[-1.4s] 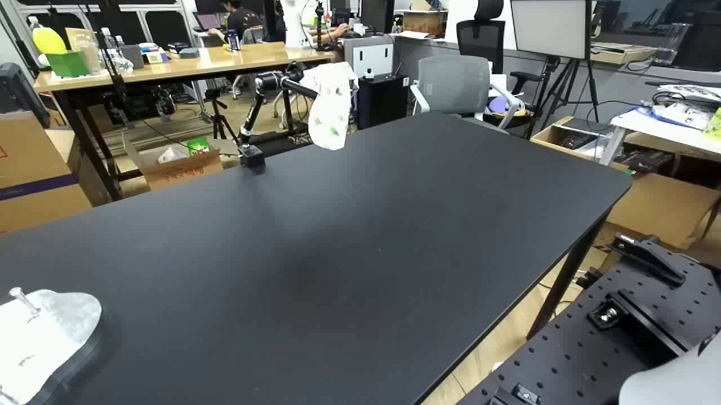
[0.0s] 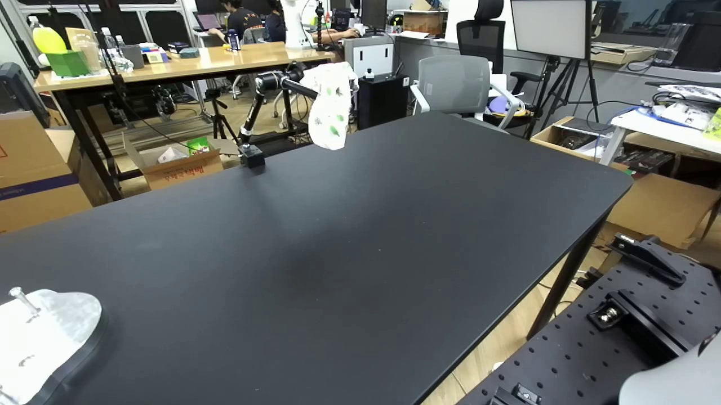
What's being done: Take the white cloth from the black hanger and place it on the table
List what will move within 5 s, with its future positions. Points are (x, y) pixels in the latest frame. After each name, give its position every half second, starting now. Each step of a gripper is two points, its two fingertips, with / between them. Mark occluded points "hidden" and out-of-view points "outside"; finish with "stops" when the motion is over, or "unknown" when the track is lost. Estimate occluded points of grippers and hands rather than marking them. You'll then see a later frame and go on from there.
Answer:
white cloth with green leaf print: (330, 105) (330, 105) (330, 105) (330, 105) (330, 105) (330, 105) (330, 107) (329, 106) (327, 100) (332, 109) (327, 149)
black robot gripper: outside outside (358, 30)/(410, 23) (339, 45)/(383, 37) (319, 59)/(356, 51) (310, 71)/(337, 63) (323, 75)/(338, 70) (332, 74)/(340, 71) (336, 63)/(343, 60) (336, 62)/(343, 60) (327, 107)/(334, 104)

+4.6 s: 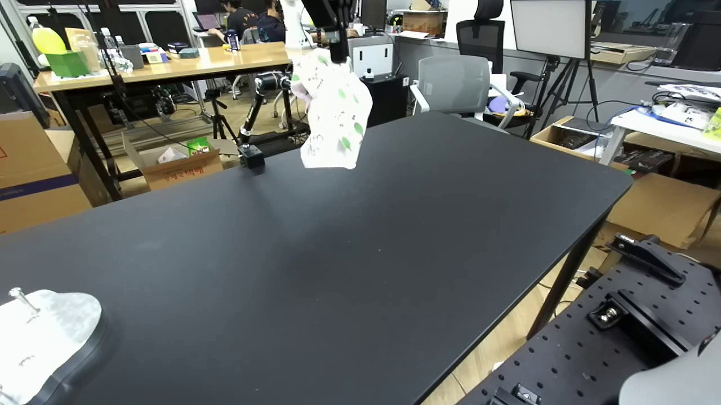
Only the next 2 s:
white cloth with green leaf print: (333, 111) (325, 159) (329, 211) (331, 232) (331, 232)
black robot gripper: (336, 63)/(342, 61) (325, 118)/(332, 115) (319, 158)/(336, 149) (309, 174)/(340, 159) (295, 175)/(342, 154)

